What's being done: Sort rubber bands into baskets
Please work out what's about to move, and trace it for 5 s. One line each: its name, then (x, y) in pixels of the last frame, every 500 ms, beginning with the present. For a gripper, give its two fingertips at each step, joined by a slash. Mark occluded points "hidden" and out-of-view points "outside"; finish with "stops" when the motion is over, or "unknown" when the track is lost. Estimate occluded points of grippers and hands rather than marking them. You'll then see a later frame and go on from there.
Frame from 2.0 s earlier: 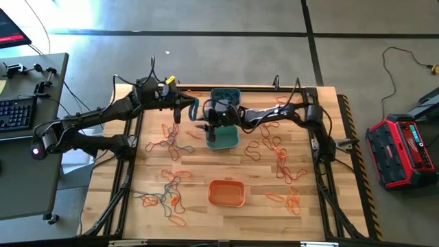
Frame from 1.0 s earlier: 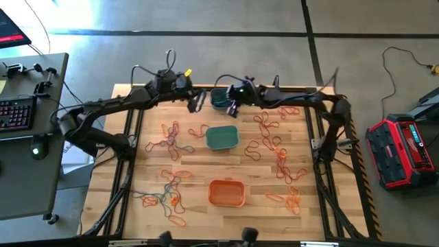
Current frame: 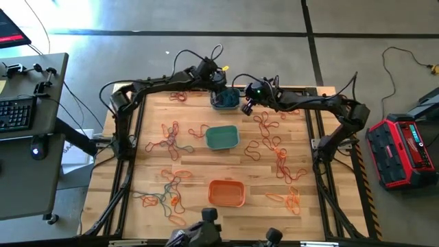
robot's left gripper: (226, 88)/(226, 89) (228, 85)/(229, 90) (226, 85)/(226, 86) (228, 94)/(228, 94) (229, 95)/(229, 95) (211, 109)/(211, 109) (190, 145)/(190, 145) (167, 186)/(167, 187) (166, 188)/(166, 191) stops
robot's right gripper: (245, 94)/(245, 94) (245, 94)/(245, 94) (246, 95)/(246, 95) (243, 97)/(243, 97) (238, 98)/(238, 98) (231, 103)/(231, 103) (228, 111)/(228, 111) (226, 115)/(226, 115) stops

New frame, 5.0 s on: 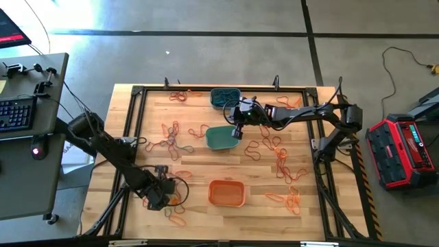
teal rubber band: (174, 191) (174, 191) (174, 190) (176, 180) (190, 158) (204, 144) (207, 140) (209, 139) (212, 133) (217, 114) (221, 98)
robot's left gripper: (167, 189)/(166, 191) (165, 187)/(165, 187) (171, 180)/(171, 180) (179, 166)/(179, 166) (190, 149)/(190, 149) (202, 134)/(202, 134) (207, 129)/(207, 129) (206, 125)/(206, 125) (205, 124)/(207, 131) stops
robot's right gripper: (227, 118)/(227, 118) (228, 119)/(228, 119) (228, 120)/(228, 120) (227, 125)/(227, 125) (221, 131)/(221, 130) (215, 147)/(214, 138) (212, 141)/(212, 137) (212, 137)/(212, 137) (214, 124)/(214, 124) (225, 97)/(225, 97) (223, 91)/(223, 91)

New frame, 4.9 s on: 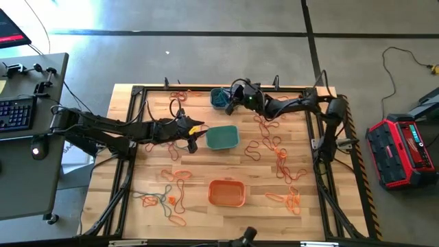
teal rubber band: (165, 201) (165, 201) (165, 201) (165, 201) (165, 201) (165, 201) (165, 201) (165, 200) (168, 191) (176, 169) (194, 134)
robot's left gripper: (204, 123)/(207, 130) (205, 123)/(207, 130) (204, 124)/(207, 131) (201, 128)/(203, 135) (189, 148)/(189, 155) (169, 180)/(170, 186) (163, 192)/(166, 198) (163, 190)/(165, 194) (164, 185)/(164, 185) (181, 160)/(181, 160) (196, 125)/(196, 125)
robot's right gripper: (224, 91)/(224, 91) (230, 93)/(230, 93) (230, 95)/(235, 90) (224, 101)/(225, 101) (225, 112)/(225, 112) (238, 114)/(238, 114) (238, 113)/(238, 113) (238, 113)/(238, 113) (237, 120)/(237, 120) stops

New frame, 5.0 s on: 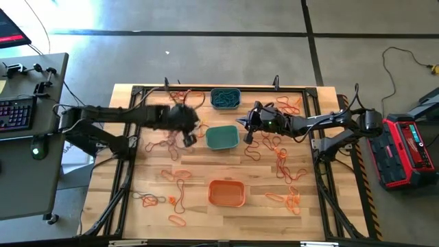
teal rubber band: (194, 134) (216, 99) (225, 96) stops
robot's left gripper: (196, 125)/(196, 125) (213, 95)/(213, 95) (226, 90)/(226, 90) (223, 94)/(223, 96) (224, 95)/(224, 99) (224, 93)/(224, 94) (213, 112)/(213, 113) (202, 137)/(202, 137) (179, 149)/(179, 151) (185, 146)/(186, 150) (182, 147)/(182, 150)

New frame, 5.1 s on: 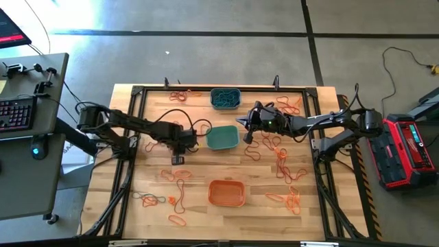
teal rubber band: (185, 148) (189, 142) (202, 124) (215, 109) (226, 97) stops
robot's left gripper: (182, 148)/(182, 150) (187, 140)/(187, 141) (199, 120)/(199, 120) (215, 101)/(215, 101) (227, 93)/(227, 93) (221, 95)/(222, 97) (227, 96)/(228, 99) (217, 103)/(217, 105) (190, 126)/(191, 127) (170, 128)/(172, 132) (168, 125)/(171, 128)

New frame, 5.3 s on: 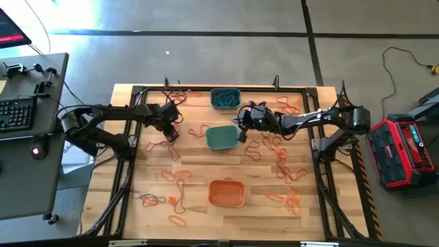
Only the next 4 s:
teal rubber band: (171, 139) (172, 136) (173, 133) (180, 129) (188, 125) (195, 125) (197, 117) (209, 110) (222, 99)
red rubber band: (173, 149) (173, 148) (173, 148) (176, 146) (181, 145) stops
robot's left gripper: (168, 128)/(171, 131) (168, 121)/(168, 121) (171, 115)/(171, 115) (179, 115)/(179, 115) (188, 114)/(188, 114) (195, 117)/(195, 117) (197, 110)/(197, 110) (210, 101)/(210, 101) (223, 85)/(223, 85)
robot's right gripper: (231, 120)/(231, 120) (231, 120)/(231, 120) (231, 120)/(231, 120) (231, 123)/(231, 123) (226, 122)/(228, 120) (222, 126)/(224, 120) (221, 123)/(224, 117) (222, 120)/(224, 115) (223, 118)/(224, 116)

